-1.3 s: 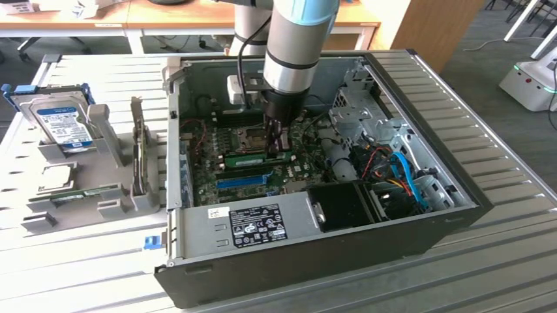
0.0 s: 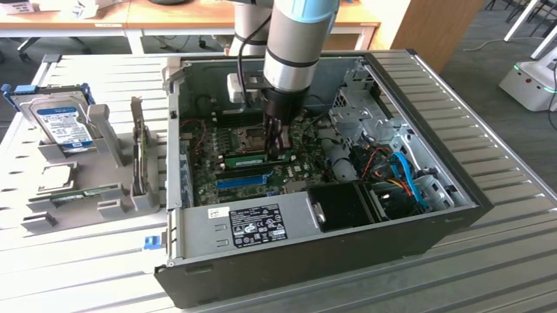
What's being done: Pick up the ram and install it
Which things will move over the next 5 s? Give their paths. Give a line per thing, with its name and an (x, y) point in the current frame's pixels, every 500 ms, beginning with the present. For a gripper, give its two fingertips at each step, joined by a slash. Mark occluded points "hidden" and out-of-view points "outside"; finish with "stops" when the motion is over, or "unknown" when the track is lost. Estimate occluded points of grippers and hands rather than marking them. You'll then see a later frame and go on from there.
robot gripper: (273, 160)/(271, 150) (273, 156)/(271, 146) (274, 152)/(271, 142) (274, 148)/(272, 137) (274, 142)/(271, 132) (274, 137)/(271, 127) (273, 132)/(271, 122) (273, 127)/(271, 118) (274, 123)/(271, 114) (274, 119)/(272, 110) (275, 116)/(272, 108)

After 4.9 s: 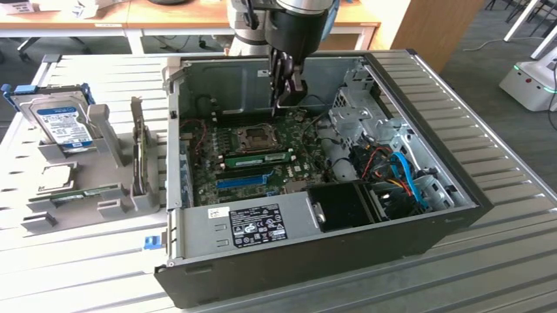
robot gripper: (275, 116)/(272, 108) (275, 116)/(272, 108) (275, 116)/(273, 108) (274, 114)/(273, 110) (274, 113)/(273, 111) (274, 113)/(273, 111) (274, 113)/(273, 111) (274, 113)/(273, 111) (277, 112)/(276, 111) (281, 112)/(280, 110) (285, 111)/(284, 109)

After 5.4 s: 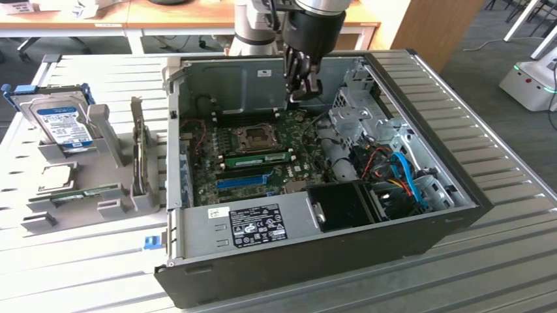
robot gripper: (288, 110)/(287, 109) (291, 110)/(290, 109) (292, 110)/(292, 109) (292, 110)/(292, 109) (292, 111)/(291, 109) (292, 113)/(291, 112) (291, 115)/(290, 114) (291, 118)/(290, 116) (290, 120)/(289, 119) (289, 123)/(289, 121) (289, 125)/(288, 123)

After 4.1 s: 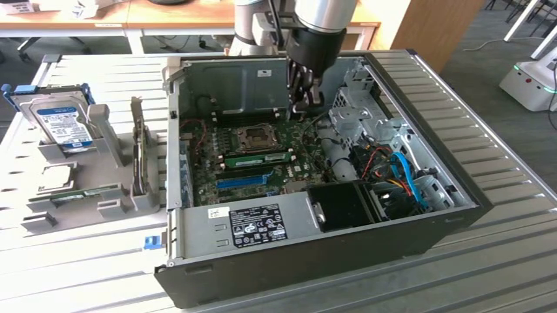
robot gripper: (290, 121)/(289, 119) (289, 123)/(288, 121) (289, 125)/(288, 124) (289, 128)/(288, 127) (288, 131)/(287, 129) (288, 133)/(287, 132) (287, 136)/(286, 135) (287, 140)/(286, 138) (286, 143)/(285, 141) (286, 145)/(285, 144) (286, 148)/(285, 146)

